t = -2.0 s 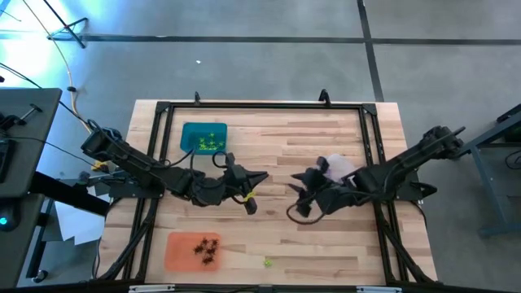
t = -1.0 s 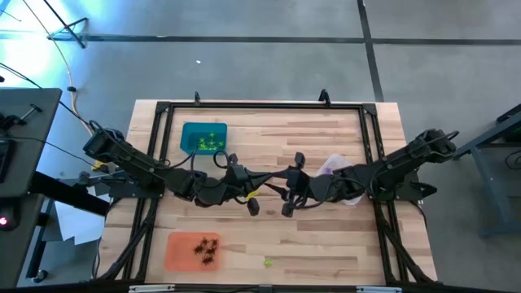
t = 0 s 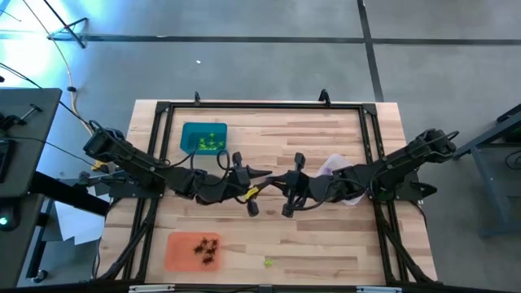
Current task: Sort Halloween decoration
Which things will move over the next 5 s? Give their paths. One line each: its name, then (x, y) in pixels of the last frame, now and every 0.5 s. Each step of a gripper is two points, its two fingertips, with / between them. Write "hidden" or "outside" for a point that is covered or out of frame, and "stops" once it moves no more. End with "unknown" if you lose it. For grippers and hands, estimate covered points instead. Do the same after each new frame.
purple toy spider: (269, 179) (291, 164) hidden hidden hidden hidden hidden hidden hidden hidden hidden
robot's left gripper: (273, 175)/(275, 180) (266, 166)/(270, 174) (263, 167)/(266, 175) (263, 167)/(266, 175) (259, 164)/(263, 172) (226, 179)/(229, 186) (210, 199)/(213, 205) (202, 188)/(205, 195) (235, 202)/(237, 209) (251, 240)/(252, 247) (264, 248)/(262, 259)
robot's right gripper: (266, 179)/(266, 179) (323, 160)/(323, 160) (345, 182)/(345, 182) (342, 183)/(347, 179) (335, 175)/(342, 169) (283, 182)/(286, 173) (280, 189)/(282, 180) stops

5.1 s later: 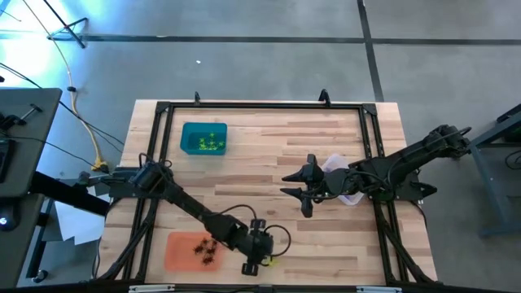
robot's left gripper: (267, 248)/(265, 259) (269, 257)/(266, 267) (269, 263)/(266, 273) (270, 261)/(269, 268) (273, 256)/(273, 256) (274, 254)/(274, 254) (275, 253)/(275, 253) (278, 249)/(278, 254) (280, 240)/(278, 250) (276, 237)/(276, 247) (275, 240)/(275, 241)

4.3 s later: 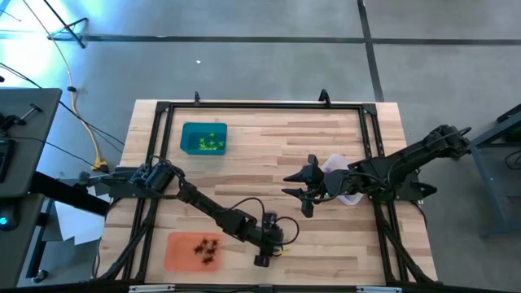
robot's left gripper: (279, 238)/(277, 249) (275, 239)/(275, 244) (275, 240)/(275, 240) (270, 240)/(270, 240) (239, 205)/(239, 205) (218, 161)/(218, 161) (212, 138)/(212, 138) (209, 131)/(209, 131) (209, 138)/(209, 138) (207, 137)/(213, 140) (204, 133)/(210, 137)

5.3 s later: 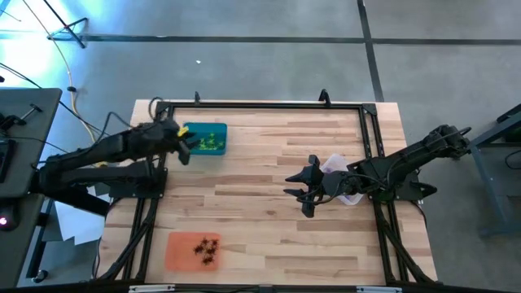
robot's left gripper: (196, 134)/(201, 140) (186, 138)/(189, 145) (185, 143)/(188, 147) (183, 135)/(186, 137) (179, 123)/(182, 124) (182, 126)/(184, 131) (185, 135)/(185, 144) (188, 143)/(186, 152) (198, 148)/(197, 157) (206, 156)/(205, 165) (206, 157)/(205, 165)
robot's right gripper: (284, 190)/(286, 181) (284, 190)/(286, 181) (284, 190)/(286, 181) (284, 190)/(286, 181) (284, 190)/(286, 181) (284, 190)/(286, 181) (284, 190)/(286, 181) (284, 190)/(286, 181) (284, 191)/(286, 182) (287, 196)/(288, 186) (292, 213)/(291, 203)

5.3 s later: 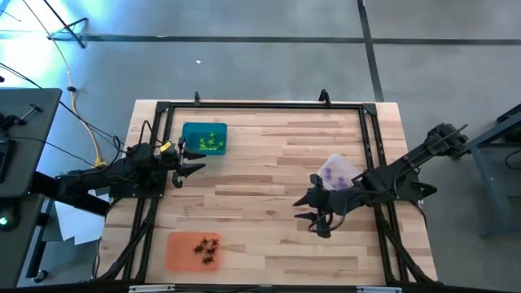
robot's right gripper: (294, 217)/(294, 207) (318, 205)/(317, 196) (334, 198)/(333, 190) stops

